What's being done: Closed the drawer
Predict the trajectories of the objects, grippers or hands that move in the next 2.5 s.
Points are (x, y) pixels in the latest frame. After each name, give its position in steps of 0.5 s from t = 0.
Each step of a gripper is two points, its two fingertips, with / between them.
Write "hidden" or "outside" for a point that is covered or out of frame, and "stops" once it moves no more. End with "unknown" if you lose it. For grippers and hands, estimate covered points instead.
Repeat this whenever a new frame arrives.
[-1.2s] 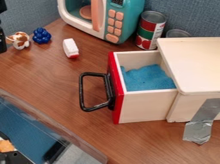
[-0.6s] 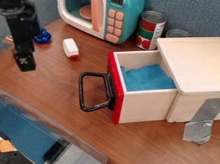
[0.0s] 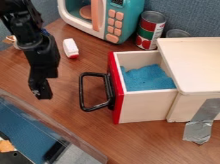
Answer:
wooden drawer with red front and black handle: (139, 87) (142, 87) (156, 86) (170, 85) (184, 84) (190, 84)
black robot gripper: (44, 99)/(46, 96) (63, 110)/(66, 107) (85, 109)/(87, 106) (105, 108)/(107, 105) (120, 106)/(121, 103) (126, 102)/(128, 99)

